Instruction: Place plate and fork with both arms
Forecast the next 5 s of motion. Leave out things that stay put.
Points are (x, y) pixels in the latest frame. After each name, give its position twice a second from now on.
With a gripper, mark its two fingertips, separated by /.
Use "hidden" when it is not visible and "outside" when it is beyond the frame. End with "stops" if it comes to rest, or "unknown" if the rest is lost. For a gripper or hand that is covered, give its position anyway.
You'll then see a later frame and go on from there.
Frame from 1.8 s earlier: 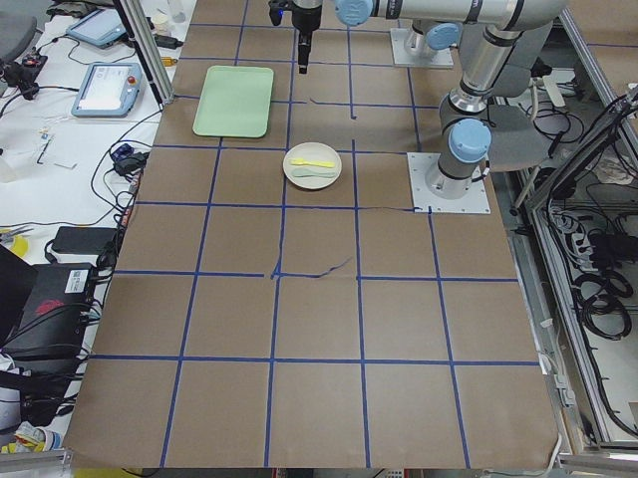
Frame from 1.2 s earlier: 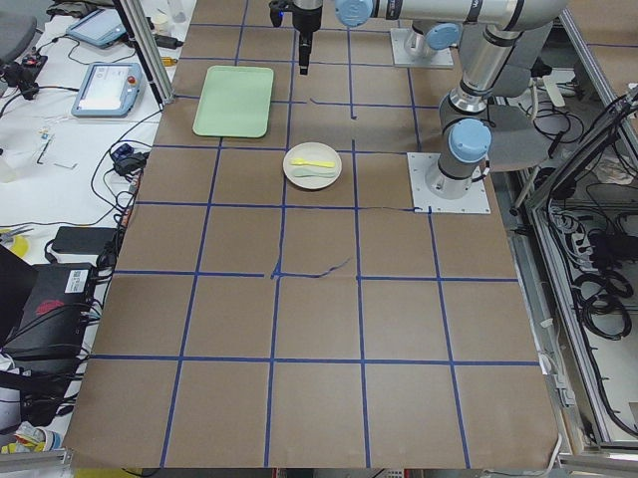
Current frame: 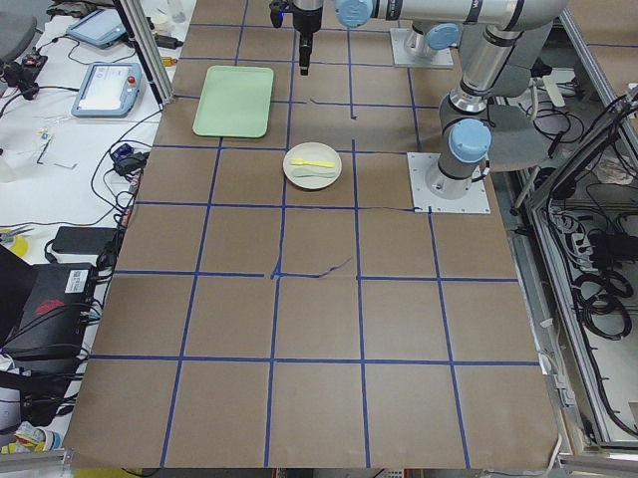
round white plate: (312, 165) (312, 165) (312, 165) (312, 165) (313, 166) (312, 165) (310, 161) (298, 149) (274, 128) (250, 107) (236, 95)
yellow plastic fork: (312, 162) (312, 162) (312, 162) (312, 162) (313, 163) (312, 163) (310, 159) (299, 148) (275, 127) (251, 107) (237, 96)
pale green spoon: (314, 173) (314, 173) (314, 173) (314, 173) (314, 174) (313, 173) (311, 168) (299, 156) (275, 135) (251, 115) (237, 103)
robot's left gripper: (304, 76)/(306, 57) (305, 77)/(307, 58) (304, 97)/(305, 78) (316, 164)/(316, 145) (331, 198)/(328, 179) (326, 194)/(325, 188) (319, 187)/(319, 185) (307, 172)/(307, 171) (275, 139)/(274, 138) (250, 122)/(250, 121) (242, 115)/(242, 115)

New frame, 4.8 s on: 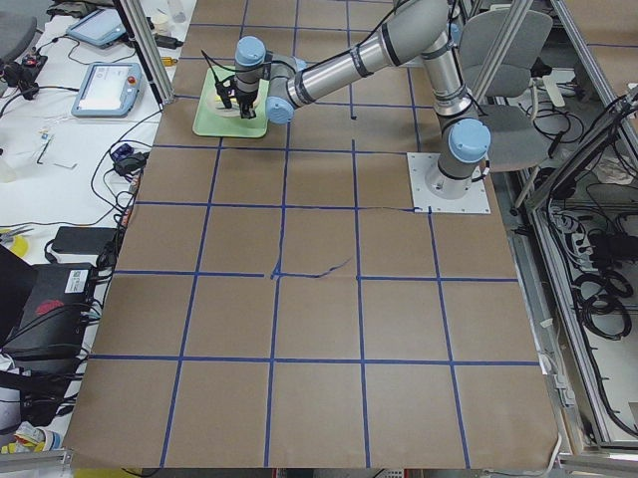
robot's left gripper: (243, 117)/(243, 116) (242, 115)/(242, 114) (244, 118)/(243, 115) (241, 128)/(234, 110) (254, 104)/(249, 84) (292, 83)/(288, 64) (302, 79)/(299, 59) stops
robot's right gripper: outside outside outside outside outside outside (292, 2)/outside (265, 40)/(266, 25) (242, 73)/(244, 58) (237, 90)/(239, 76) (242, 101)/(243, 88)

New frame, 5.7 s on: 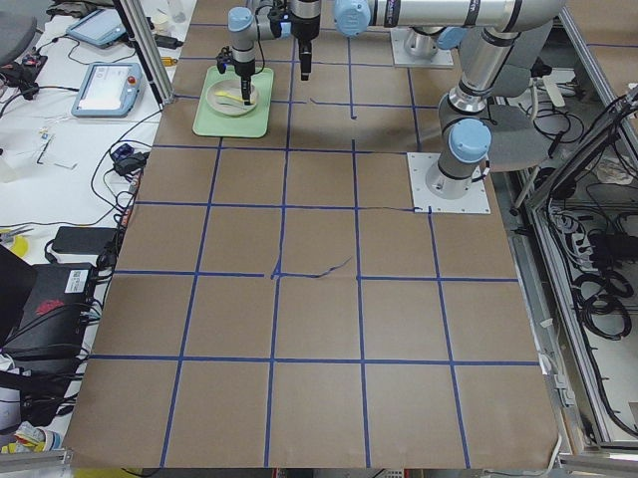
yellow plastic fork: (233, 97) (233, 96) (233, 95) (233, 95) (233, 71) (235, 64) (239, 69) (243, 73) stops
robot's right gripper: (247, 106)/(248, 95) (248, 104)/(248, 98) (248, 103)/(248, 99) (248, 99)/(248, 94) (242, 71)/(243, 67) (253, 73)/(253, 68) (256, 78)/(256, 73) (257, 64)/(257, 50) (283, 10)/outside outside outside

